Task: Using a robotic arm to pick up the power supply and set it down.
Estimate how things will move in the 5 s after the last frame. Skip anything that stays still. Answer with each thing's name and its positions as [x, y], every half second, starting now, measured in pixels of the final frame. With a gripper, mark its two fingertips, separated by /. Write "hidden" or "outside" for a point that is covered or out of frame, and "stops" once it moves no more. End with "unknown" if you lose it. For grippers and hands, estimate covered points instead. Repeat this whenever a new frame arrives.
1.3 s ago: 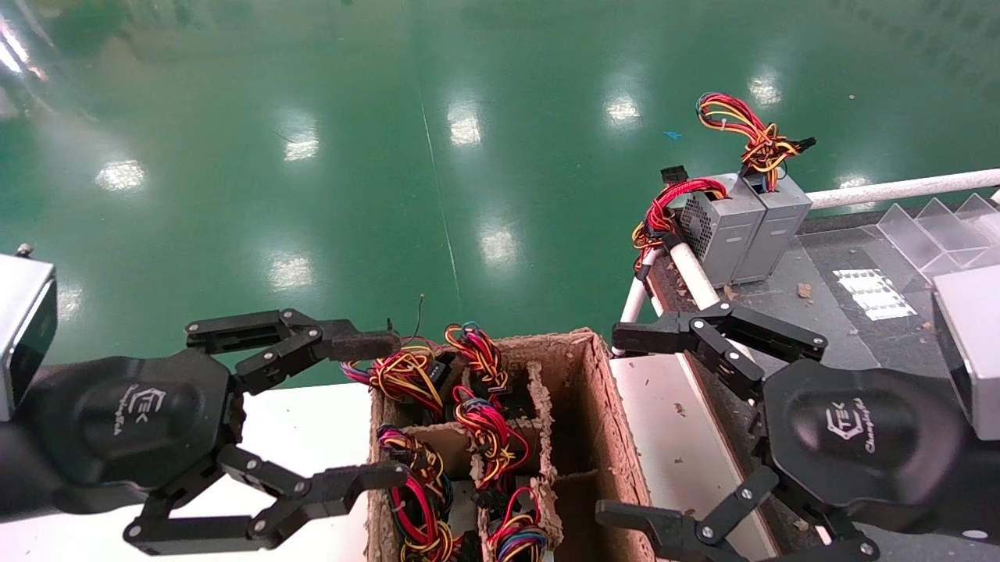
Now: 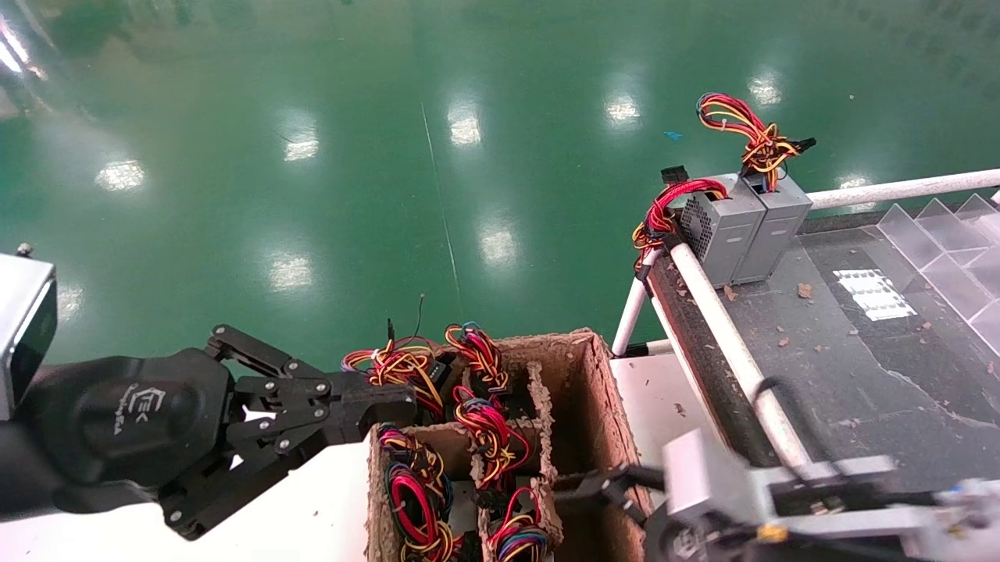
grey power supply with coloured cables: hidden hidden hidden hidden hidden [653, 287] [836, 248] [865, 251] [833, 224] [816, 211] [811, 212]
robot's left gripper: [415, 409]/[415, 399] [415, 420]/[415, 389] [405, 458]/[406, 359] [387, 492]/[391, 337] [379, 504]/[385, 330] stops
robot's right gripper: outside/[558, 522] outside outside outside [526, 479]/[530, 460] [713, 185]/[720, 169] [893, 103]/[906, 90] [898, 117]/[911, 107] [855, 87]/[867, 77] [830, 75]/[841, 66] [817, 81]/[830, 71]

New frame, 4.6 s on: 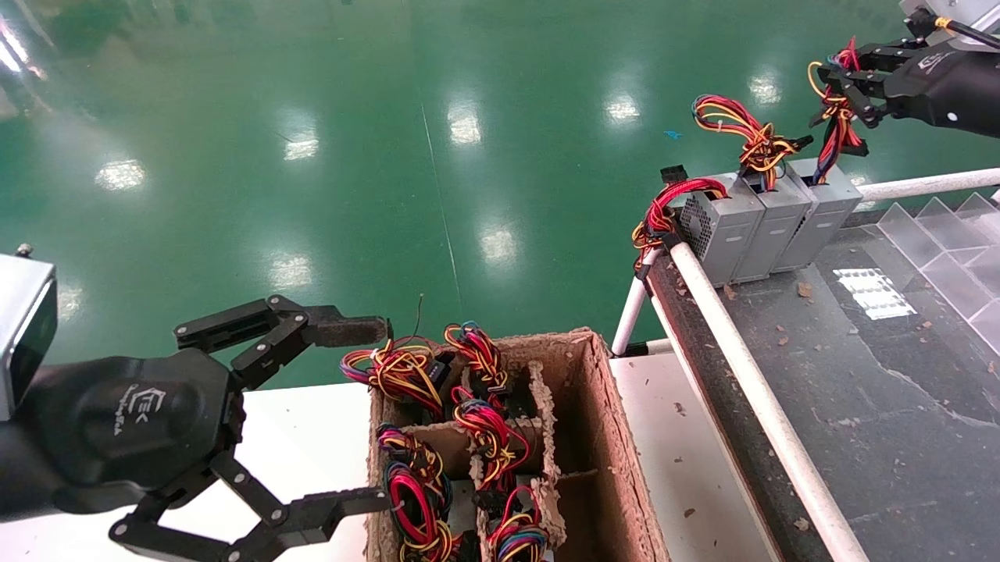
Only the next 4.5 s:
robot's right gripper: [827, 75]/[838, 66] [816, 84]/[829, 73] [801, 81]/[833, 55] [766, 93]/[817, 50] [717, 141]/[768, 87] [660, 239]/[698, 169] [609, 443]/[625, 323] [601, 550]/[605, 394] [602, 522]/[610, 376] [603, 515]/[611, 372]

